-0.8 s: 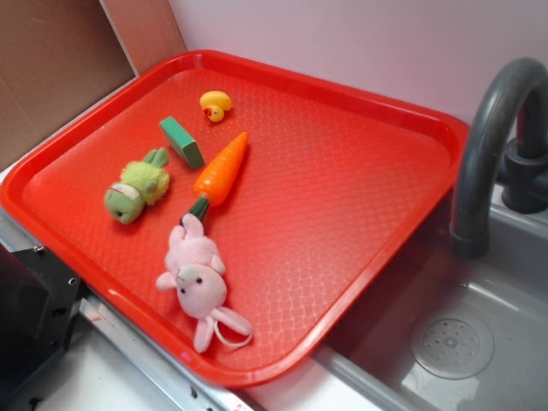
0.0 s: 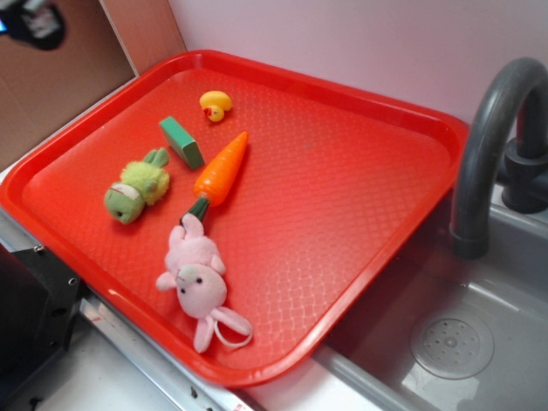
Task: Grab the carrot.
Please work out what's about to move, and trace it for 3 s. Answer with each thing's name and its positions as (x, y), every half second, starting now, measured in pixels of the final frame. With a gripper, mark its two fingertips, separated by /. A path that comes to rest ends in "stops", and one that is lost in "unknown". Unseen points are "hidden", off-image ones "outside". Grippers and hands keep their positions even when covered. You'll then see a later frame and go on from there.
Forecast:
orange toy carrot: (218, 176) (218, 176) (218, 176) (218, 176) (212, 161) (204, 143) (199, 132)
robot's right gripper: (17, 33)/(59, 42) (146, 83)/(204, 89) (199, 129)/(258, 133) (206, 163)/(263, 172) (214, 187)/(265, 197) (216, 189)/(254, 199) (175, 89)/(205, 98)

